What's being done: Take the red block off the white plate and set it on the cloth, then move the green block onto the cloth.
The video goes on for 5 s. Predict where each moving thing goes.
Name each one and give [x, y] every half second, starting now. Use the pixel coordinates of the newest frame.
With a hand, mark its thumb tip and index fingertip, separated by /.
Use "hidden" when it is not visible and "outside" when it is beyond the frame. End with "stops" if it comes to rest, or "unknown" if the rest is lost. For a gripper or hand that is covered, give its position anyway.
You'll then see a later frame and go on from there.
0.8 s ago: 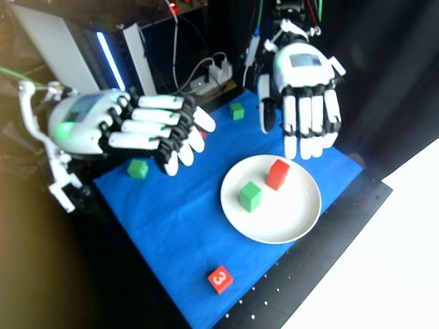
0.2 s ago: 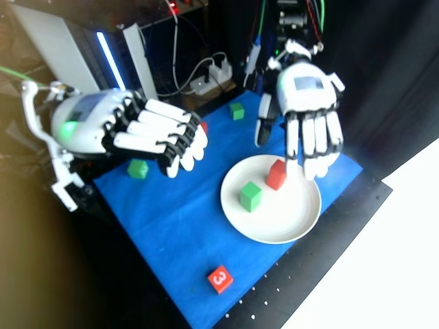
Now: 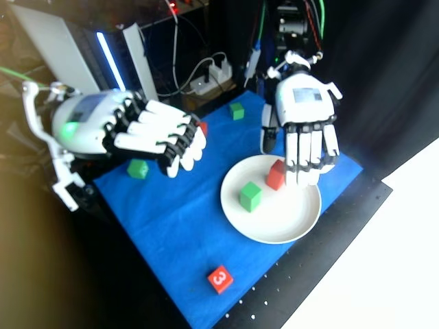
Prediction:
red rectangular block: [278, 174] [278, 174] [279, 172] [283, 158] [276, 123] [256, 110] [237, 116] [228, 122] [225, 124] stops
left robot hand: [168, 131]/[203, 145] [167, 132]/[202, 146] [167, 132]/[201, 147] [166, 133]/[199, 147] [165, 134]/[198, 148] [165, 134]/[197, 149] [165, 134]/[197, 149] [165, 134]/[197, 149] [167, 136]/[199, 151] [186, 139]/[220, 152] [228, 148]/[265, 157]
right robot hand: [265, 153]/[290, 186] [267, 159]/[283, 192] [273, 162]/[281, 184] [279, 149]/[282, 168] [270, 113]/[269, 127] [250, 100]/[248, 112] [234, 106]/[232, 120] [220, 111]/[231, 133] [219, 110]/[243, 130] [240, 102]/[273, 116] [261, 101]/[299, 109]

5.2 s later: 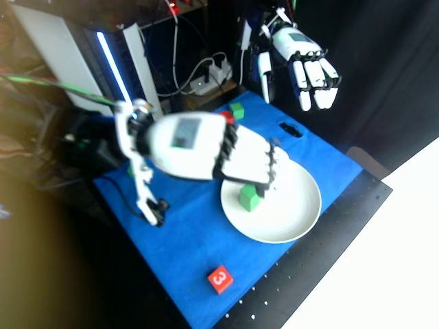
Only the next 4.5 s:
green rectangular block: [250, 196] [250, 196] [250, 196] hidden hidden hidden hidden [200, 160] [191, 161] [178, 162]
left robot hand: [248, 154]/[286, 160] [251, 171]/[286, 175] [250, 180]/[283, 186] [247, 178]/[276, 183] [244, 175]/[270, 180] [241, 172]/[264, 178] [216, 160]/[239, 164] [190, 148]/[213, 151] [176, 148]/[198, 150] [166, 150]/[185, 153]

